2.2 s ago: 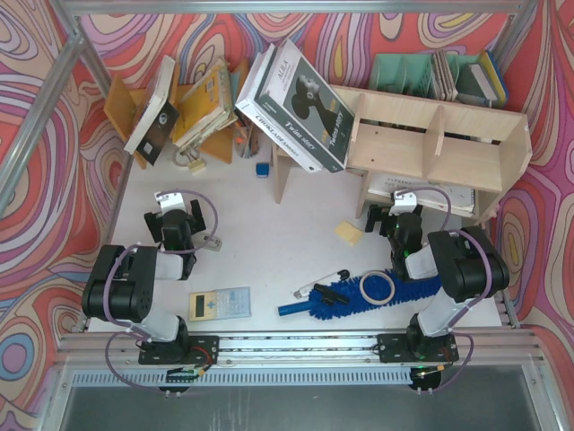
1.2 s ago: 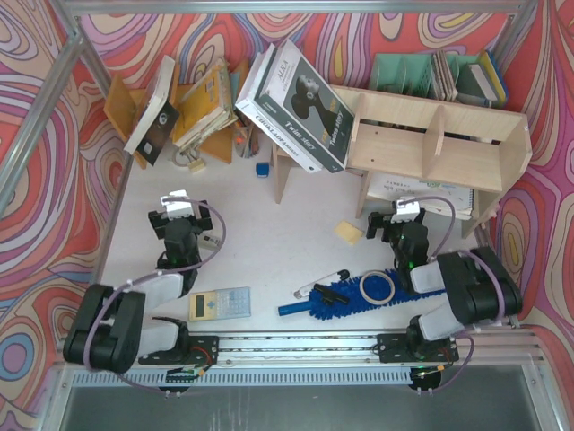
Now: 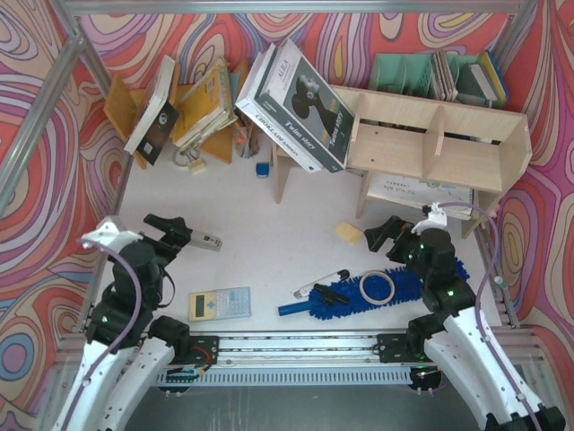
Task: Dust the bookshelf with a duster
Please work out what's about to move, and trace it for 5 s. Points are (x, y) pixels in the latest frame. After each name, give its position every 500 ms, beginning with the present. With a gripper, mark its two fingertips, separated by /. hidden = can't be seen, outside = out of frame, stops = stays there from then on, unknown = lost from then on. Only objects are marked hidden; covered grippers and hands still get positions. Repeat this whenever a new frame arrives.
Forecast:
robot's left gripper: (156, 240)/(179, 219) (168, 240)/(200, 224) (164, 248)/(198, 235) stops
robot's right gripper: (367, 231)/(392, 238) (340, 250)/(365, 247) (316, 292)/(341, 277) (324, 301)/(333, 296) (324, 301)/(332, 296) (324, 302)/(331, 297) (323, 301)/(331, 297) (324, 296)/(328, 294) (321, 289)/(323, 288) (308, 282)/(309, 281) (271, 271)/(272, 270)

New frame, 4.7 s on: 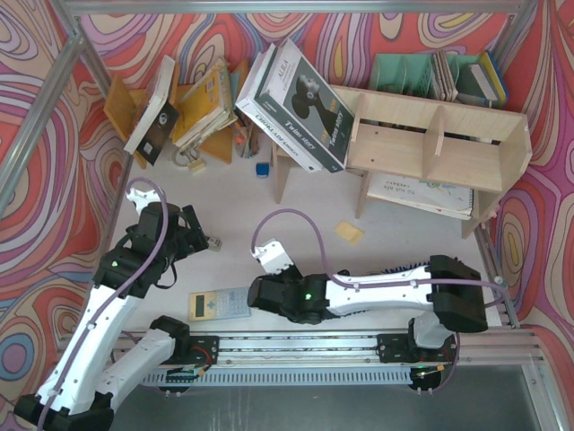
robot's right gripper: (287, 276)/(288, 275) (260, 271)/(261, 270) (250, 270)/(258, 264) (271, 263)/(283, 259) (340, 270)/(352, 271) (362, 278)/(371, 281) (356, 278)/(364, 280) (359, 282)/(366, 284) (359, 282)/(363, 283) (356, 272)/(359, 274) (328, 252)/(331, 252)

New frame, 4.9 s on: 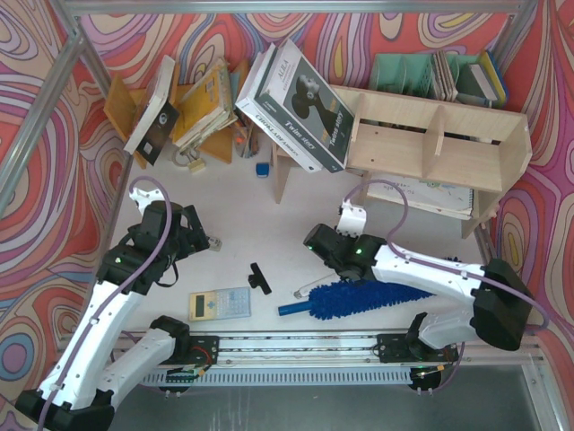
blue fluffy duster: (377, 291) (377, 291) (377, 291) (377, 291) (377, 291) (377, 291) (377, 291) (378, 289) (377, 287) (380, 285) (382, 278)
robot's left gripper: (166, 249)/(200, 237) (166, 249)/(200, 237) (165, 249)/(199, 237) (165, 249)/(199, 236) (166, 249)/(200, 237) (167, 249)/(201, 237) (168, 249)/(202, 237) (172, 250)/(205, 239) (201, 249)/(235, 248) (256, 243)/(287, 262) (294, 260)/(319, 286)
robot's right gripper: (334, 253)/(337, 254) (296, 247)/(298, 247) (277, 256)/(280, 256) (277, 256)/(298, 255) (328, 268)/(352, 280) (355, 277)/(377, 301) (363, 281)/(381, 304) (370, 286)/(380, 297) (372, 286)/(376, 291) (377, 284)/(380, 288) (381, 276)/(383, 279)

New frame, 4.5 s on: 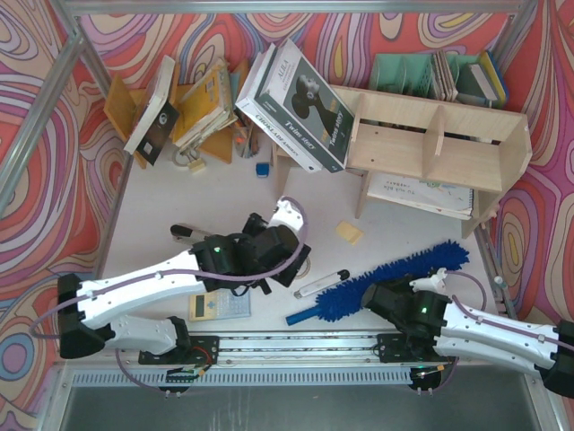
blue fluffy duster: (380, 285) (382, 278) (385, 271) (385, 268) (382, 265) (375, 267) (365, 261) (358, 246) (376, 239) (367, 190) (350, 161)
robot's left gripper: (260, 245)/(291, 264) (296, 261)/(320, 288) (301, 276)/(321, 304) (309, 279)/(326, 303) (318, 293)/(324, 302) (320, 294)/(325, 302) (311, 287)/(318, 295) (297, 289)/(304, 297) (302, 299)/(310, 308) (302, 269)/(313, 276) (300, 245)/(312, 250)
robot's right gripper: (378, 284)/(380, 288) (381, 274)/(383, 278) (380, 269)/(382, 273) (380, 266)/(381, 270) (379, 264)/(380, 268) (380, 264)/(382, 268) (383, 252)/(389, 272) (395, 241)/(407, 264) (399, 242)/(420, 256) (379, 252)/(405, 258) (359, 255)/(388, 253)

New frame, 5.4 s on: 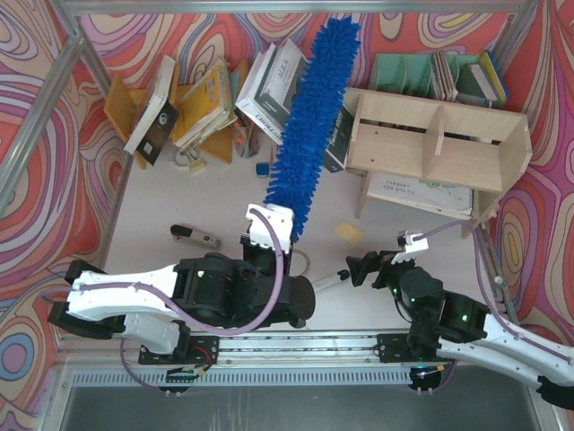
blue fluffy duster: (309, 145) (298, 144) (290, 143) (309, 157) (304, 153) (294, 140) (316, 156) (306, 151) (306, 152) (316, 158) (299, 144)
robot's left gripper: (276, 236)/(288, 240) (261, 234)/(273, 236) (267, 234)/(279, 236) (277, 240)/(288, 243) (289, 246)/(300, 250) (262, 221)/(274, 223) (287, 237)/(299, 239) (279, 232)/(290, 234) (284, 232)/(295, 234) (301, 246)/(312, 249) (269, 224)/(280, 226)

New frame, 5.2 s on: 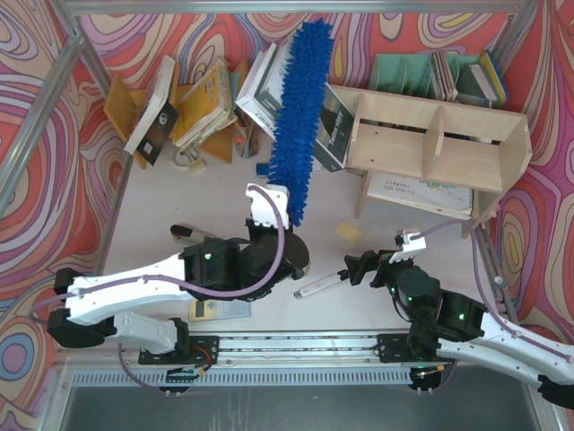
blue fluffy duster: (296, 139) (322, 148) (302, 137) (322, 154) (326, 172) (316, 144) (305, 114) (323, 118) (333, 130) stops
robot's left gripper: (280, 226)/(291, 228) (305, 234)/(316, 236) (278, 217)/(290, 218) (302, 232)/(313, 234) (287, 237)/(297, 242) (250, 212)/(259, 218) (220, 159)/(229, 166) (240, 150)/(246, 159) (260, 173)/(265, 182) (232, 143)/(239, 152) (253, 161)/(258, 170)

